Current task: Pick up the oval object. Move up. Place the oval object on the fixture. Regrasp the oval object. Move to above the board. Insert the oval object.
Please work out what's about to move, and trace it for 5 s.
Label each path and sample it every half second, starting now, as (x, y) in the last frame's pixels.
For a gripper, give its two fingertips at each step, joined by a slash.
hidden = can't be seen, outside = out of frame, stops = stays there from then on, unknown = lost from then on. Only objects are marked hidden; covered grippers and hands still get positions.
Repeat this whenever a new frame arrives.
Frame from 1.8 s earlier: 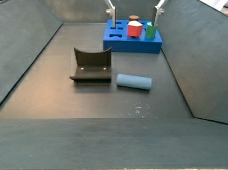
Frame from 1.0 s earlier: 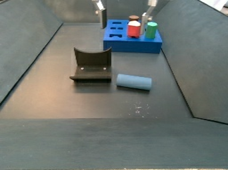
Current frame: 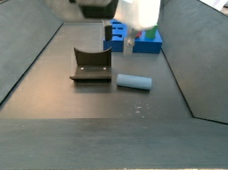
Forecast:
light blue oval peg: (134, 82) (134, 82) (134, 82) (134, 82) (134, 82) (134, 82) (134, 84) (134, 85) (136, 83) (137, 79) (138, 69)
gripper: (108, 40)/(126, 53) (115, 53)/(123, 68) (119, 62)/(122, 77) (122, 59)/(121, 75) (127, 64)/(125, 83) (132, 71)/(127, 88) (129, 78)/(123, 94) (127, 82)/(125, 89) (129, 81)/(126, 88) (128, 80)/(125, 87) (131, 68)/(128, 75)

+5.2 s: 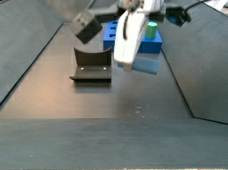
light blue oval peg: (138, 64) (141, 49) (145, 28) (128, 22) (116, 19) (108, 18) (99, 17) (95, 16) (91, 16) hidden hidden
gripper: (131, 62)/(128, 69) (132, 47)/(129, 54) (134, 29)/(131, 35) (116, 22)/(117, 27) (103, 22)/(108, 27) (100, 21)/(110, 26) (89, 21)/(102, 26) (81, 21)/(96, 24) (83, 21)/(97, 22) (85, 29)/(100, 29) (87, 49)/(99, 49)

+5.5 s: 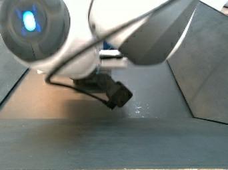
gripper: (87, 67)/(98, 67) (78, 64)/(104, 64) (74, 48)/(103, 48) (72, 32)/(102, 32) (74, 5)/(104, 4) (74, 7)/(104, 4) (74, 8)/(104, 4) (74, 7)/(105, 4) (74, 5)/(106, 4) (74, 6)/(106, 4) (78, 28)/(108, 26)

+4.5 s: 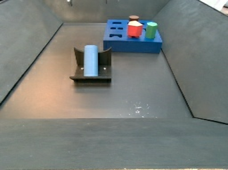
light blue oval peg: (91, 61) (91, 61) (91, 61) (91, 60) (91, 59) (88, 47) (82, 26) hidden hidden hidden hidden
gripper: (74, 6)/(106, 4) (78, 28)/(108, 26) (81, 48)/(107, 46) (81, 57)/(106, 56) (86, 57)/(101, 56) (83, 43)/(95, 43) (77, 22)/(91, 22) outside outside outside outside

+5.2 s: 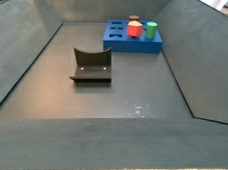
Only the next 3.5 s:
light blue oval peg: hidden hidden hidden (117, 1) (119, 5) (127, 12) (131, 12) (134, 13)
gripper: outside outside outside outside outside (124, 4)/(133, 5) (127, 8)/(135, 8) (130, 9)/(138, 9)

